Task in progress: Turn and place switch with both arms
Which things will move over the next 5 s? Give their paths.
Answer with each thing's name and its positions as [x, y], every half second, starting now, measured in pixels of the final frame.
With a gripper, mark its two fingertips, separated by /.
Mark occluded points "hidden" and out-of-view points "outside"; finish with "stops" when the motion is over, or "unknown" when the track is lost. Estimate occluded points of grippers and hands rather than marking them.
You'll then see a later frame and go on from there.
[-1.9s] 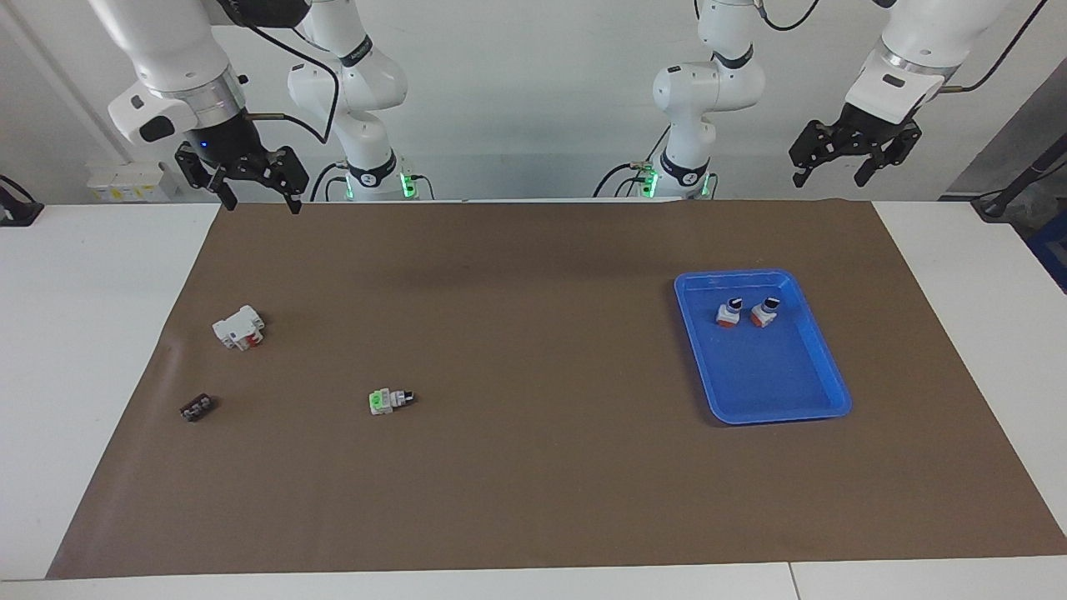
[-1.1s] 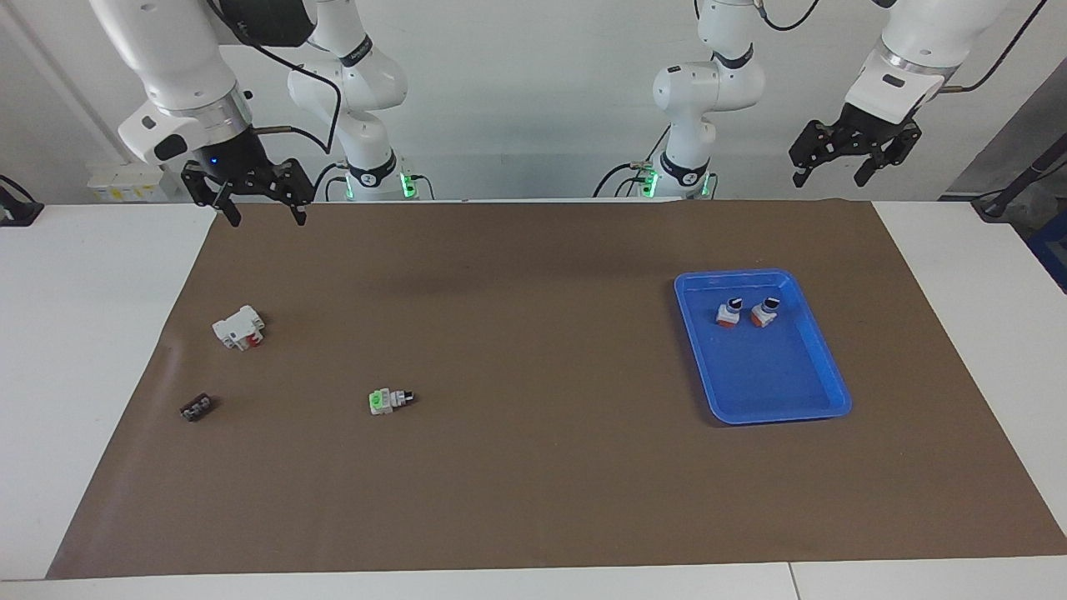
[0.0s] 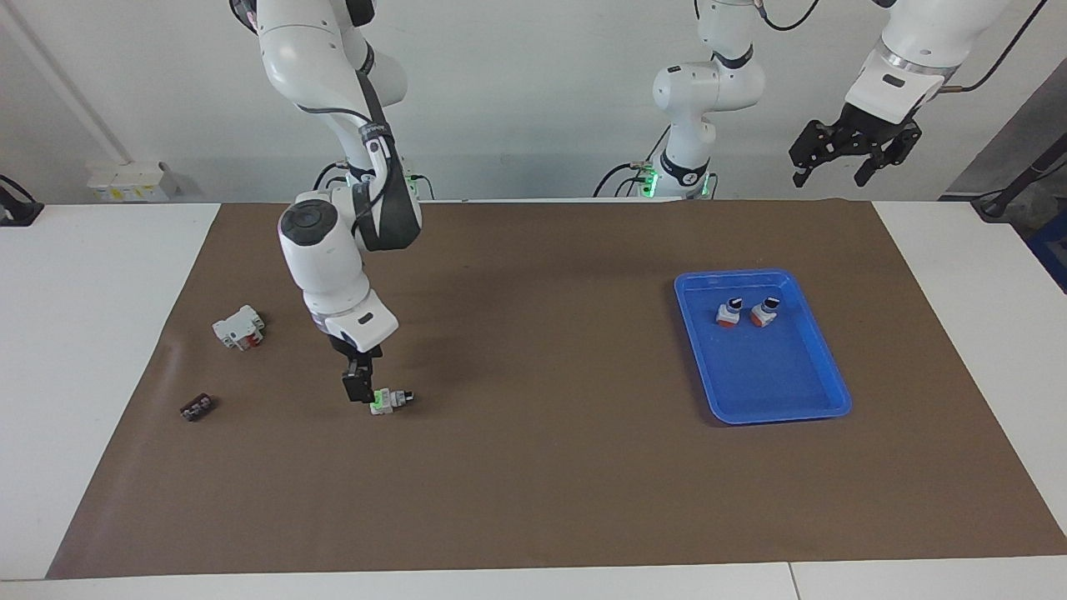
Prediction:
green and white switch with black knob: [390, 400] [390, 400] [390, 400] [392, 397] [394, 390] [476, 339] [555, 273] [594, 230] [609, 213] stops
robot's left gripper: [802, 182]/[859, 181] [802, 182]/[859, 181] [802, 182]/[859, 181] [802, 182]/[859, 181] [802, 182]/[859, 181] [802, 182]/[859, 181] [802, 182]/[859, 181] [799, 173]/[855, 170] [779, 178]/[819, 156] [769, 193]/[769, 156] [746, 201]/[716, 158]
robot's right gripper: [369, 400]/[376, 358] [387, 411]/[378, 375] [381, 419]/[375, 387] [385, 417]/[381, 392] [391, 404]/[389, 386] [479, 353]/[476, 336] [561, 295]/[558, 278] [599, 238]/[597, 222] [603, 235]/[601, 219] [606, 234]/[604, 218] [612, 230]/[611, 215]

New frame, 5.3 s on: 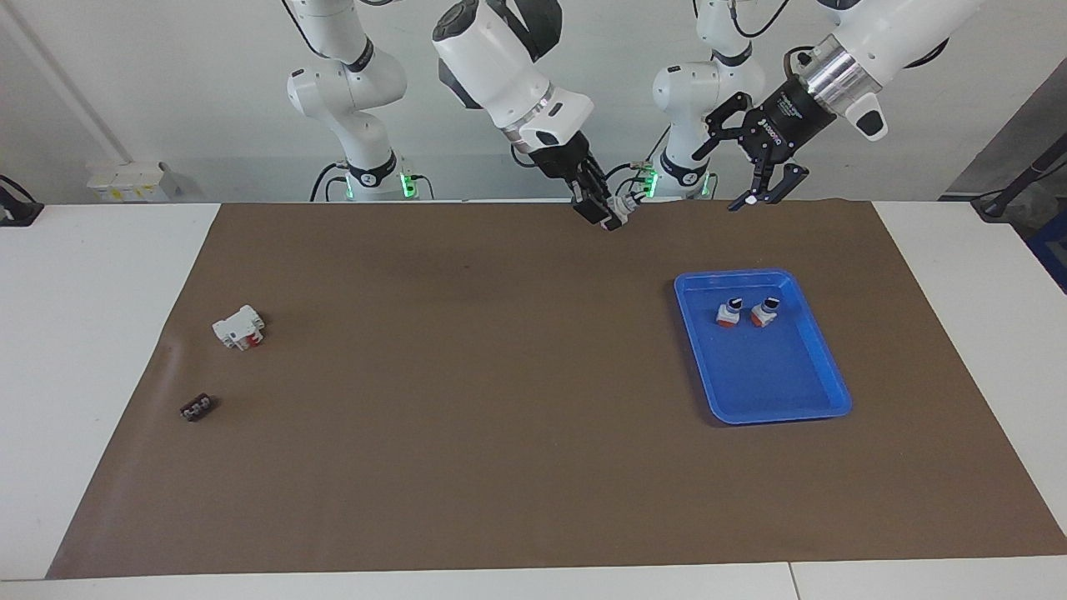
robot's left gripper: [733, 207]/[699, 160] [712, 209]/[677, 163] [674, 209]/[652, 181] [658, 203]/[640, 180] [649, 204]/[633, 185] [640, 201]/[633, 192] [640, 200]/[634, 192] [635, 197]/[633, 192] [631, 193]/[631, 190] stops

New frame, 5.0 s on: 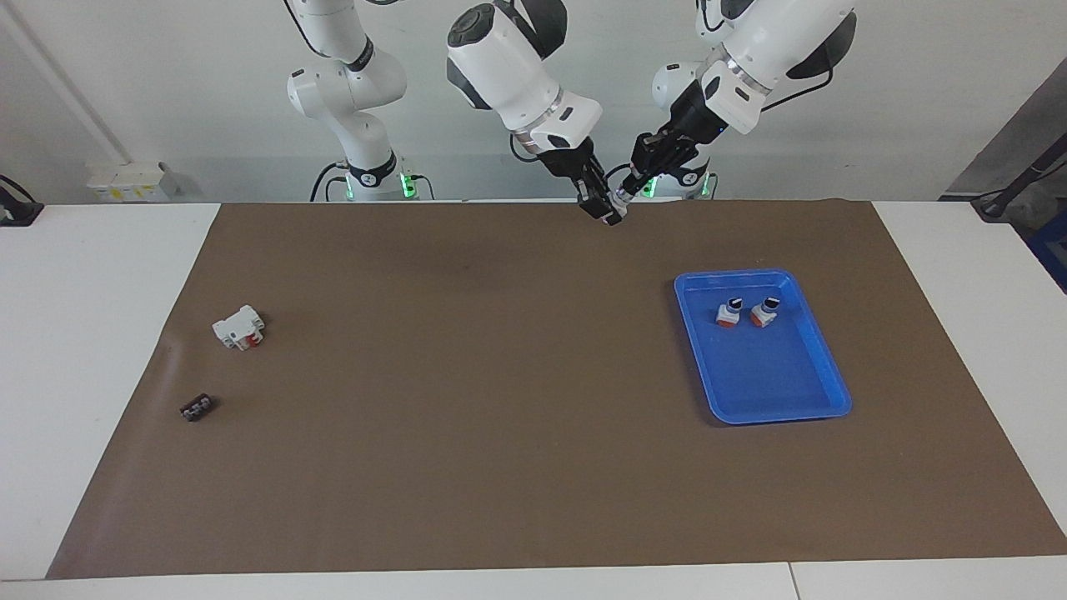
green and white switch with black knob: [619, 200] [620, 199] [620, 198] [619, 198] [638, 206] [690, 229] [738, 268] [760, 315] [763, 336] [757, 333] [752, 333]
robot's left gripper: [629, 188]/[633, 188] [632, 186]/[636, 187] [632, 186]/[636, 186] [632, 183]/[636, 183] [642, 187]/[646, 187] [706, 216]/[711, 217] [760, 271]/[766, 272] [771, 326]/[776, 326] [770, 326]/[774, 326] [758, 322]/[786, 325] [757, 302]/[810, 306]
robot's right gripper: [616, 222]/[613, 206] [618, 220]/[615, 204] [619, 220]/[616, 204] [613, 227]/[611, 193] [524, 277]/[541, 236] [442, 306]/[489, 272] [329, 298]/[391, 289] [245, 226]/[310, 228] [244, 227]/[304, 230] [245, 220]/[304, 224] [239, 209]/[299, 213]

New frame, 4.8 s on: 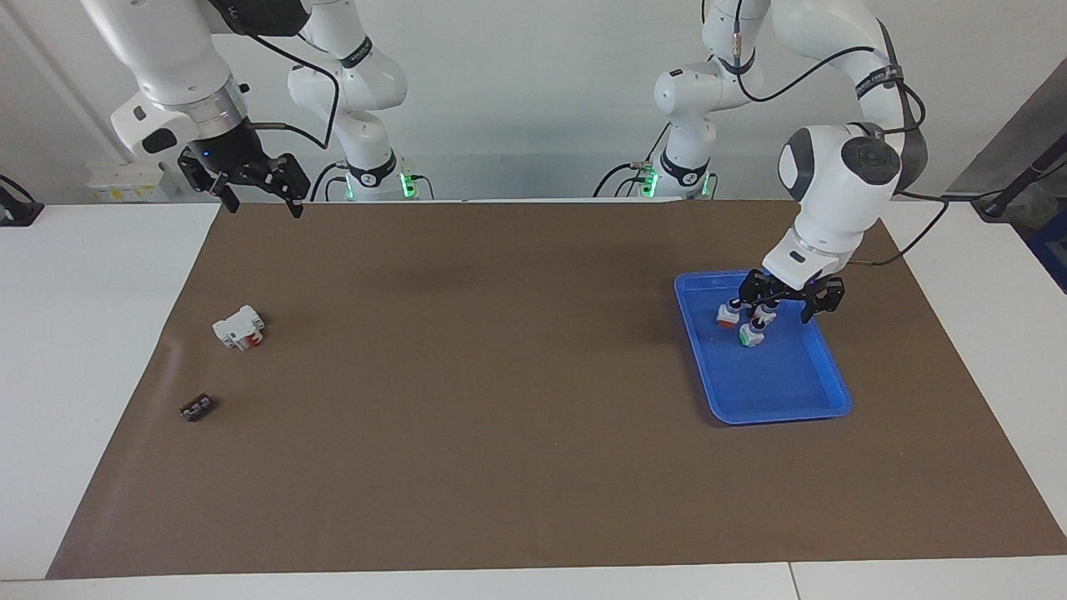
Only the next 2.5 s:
robot's left gripper: [753, 315]/[804, 320] [782, 257]/[839, 259] [799, 209]/[860, 214] [811, 199]/[872, 203] [818, 192]/[877, 194] [813, 188]/[871, 188]

